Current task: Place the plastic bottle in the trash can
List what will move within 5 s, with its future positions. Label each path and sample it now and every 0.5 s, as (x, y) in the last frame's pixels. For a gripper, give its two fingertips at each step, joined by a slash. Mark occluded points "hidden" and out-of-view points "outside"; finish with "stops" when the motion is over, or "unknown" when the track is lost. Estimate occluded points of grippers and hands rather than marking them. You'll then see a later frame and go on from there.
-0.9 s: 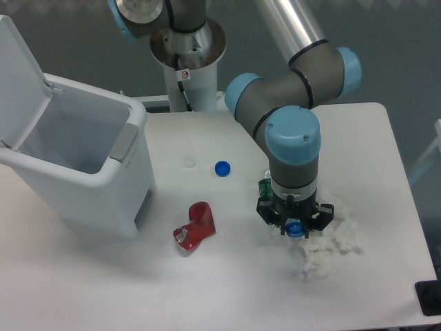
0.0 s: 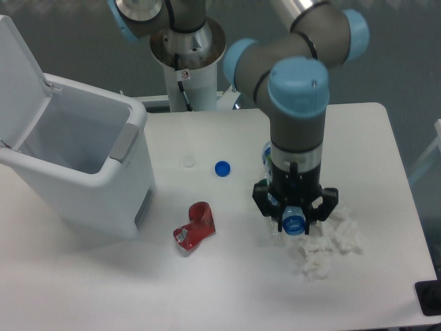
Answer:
blue plastic bottle: (284, 183) (241, 151) (192, 132) (135, 128) (77, 125) (70, 129) (69, 135) (70, 141) (75, 143) hidden hidden
gripper: (297, 229)/(297, 229) (266, 189)/(266, 189) (191, 141)/(191, 141) (110, 135)/(110, 135) (67, 154)/(66, 154) (57, 162)/(57, 162) (54, 166)/(53, 166) (58, 172)/(56, 171) (61, 183)/(57, 181) (74, 183)/(38, 168) (80, 174)/(28, 153)

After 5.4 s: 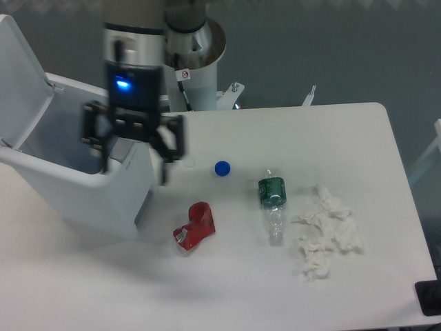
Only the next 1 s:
gripper: (163, 181)/(109, 172) (286, 196)/(237, 190) (313, 204)/(274, 189)

